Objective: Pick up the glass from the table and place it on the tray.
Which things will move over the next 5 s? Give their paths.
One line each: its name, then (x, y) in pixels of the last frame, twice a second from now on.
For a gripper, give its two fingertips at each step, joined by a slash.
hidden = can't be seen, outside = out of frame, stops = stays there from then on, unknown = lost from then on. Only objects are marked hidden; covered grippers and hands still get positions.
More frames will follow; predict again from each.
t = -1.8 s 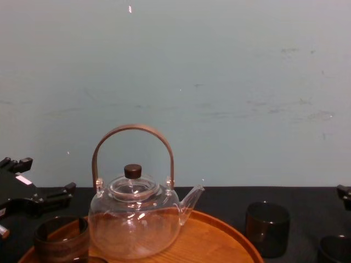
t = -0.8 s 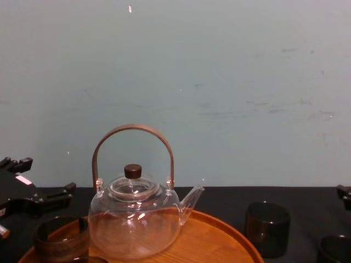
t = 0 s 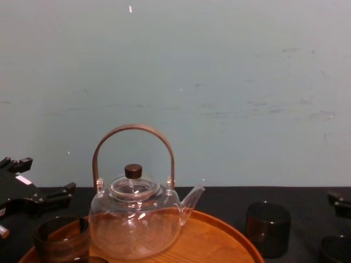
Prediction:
dark tinted glass: (339, 259) (339, 259) (339, 259) (339, 259) (339, 259) (339, 259) (335, 256) (331, 254) (332, 253) (328, 245) (307, 239)
right gripper: (330, 198)/(350, 175) (327, 222)/(350, 199) (336, 262)/(350, 237) outside outside outside (343, 262)/(350, 249) (339, 262)/(350, 247) (341, 261)/(350, 246) (340, 252)/(350, 237) (317, 246)/(329, 231)

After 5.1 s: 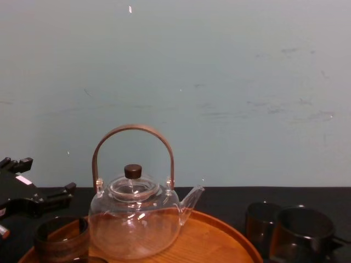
dark tinted glass: (302, 237) (256, 240) (214, 247) (200, 251) (191, 254) (182, 258) (174, 260) (167, 261) (163, 262) stops
right gripper: (312, 245)/(324, 230) (262, 248)/(276, 233) (215, 261)/(222, 246) (197, 262)/(207, 251) (188, 262)/(201, 257) (178, 262)/(194, 262) (170, 262)/(187, 262) (161, 262)/(179, 262) (153, 262)/(181, 262) (152, 262)/(191, 262) (167, 262)/(205, 262)

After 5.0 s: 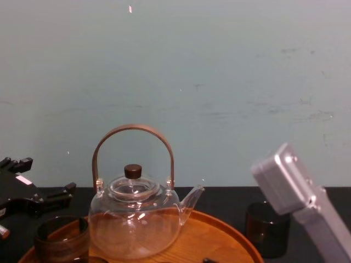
right gripper: (167, 262)/(205, 262) (159, 262)/(197, 231) (179, 252)/(218, 208) (239, 230)/(279, 199) (319, 233)/(350, 206) (326, 231)/(349, 208) (299, 231)/(338, 210) (288, 225)/(326, 205) (282, 218)/(319, 200) (274, 213)/(310, 197) (266, 212)/(300, 196)

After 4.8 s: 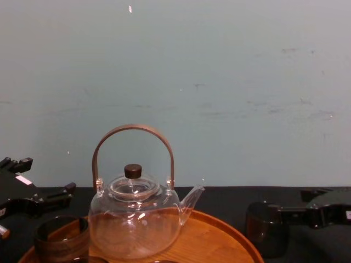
dark tinted glass: (268, 230) (268, 230) (268, 230) (268, 230) (268, 230) (268, 230) (268, 229) (268, 228) (268, 226) (259, 224) (239, 222)
right gripper: (269, 211)/(303, 196) (263, 213)/(297, 197) (257, 216)/(291, 198) (253, 219)/(287, 202) (251, 222)/(284, 206) (249, 224)/(282, 208) (248, 226)/(281, 209) (248, 225)/(280, 208) (248, 224)/(280, 207) (241, 223)/(271, 205) (221, 222)/(250, 201)

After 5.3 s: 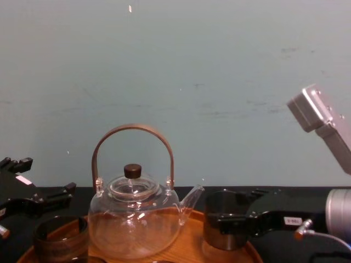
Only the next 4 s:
dark tinted glass: (227, 220) (215, 229) (213, 233) (213, 235) stops
right gripper: (209, 221)/(238, 199) (197, 230)/(226, 207) (195, 234)/(223, 210) (196, 233)/(225, 209) (205, 220)/(236, 194) (248, 206)/(272, 181) (308, 197)/(322, 174) (344, 191)/(350, 169) (343, 190)/(350, 168)

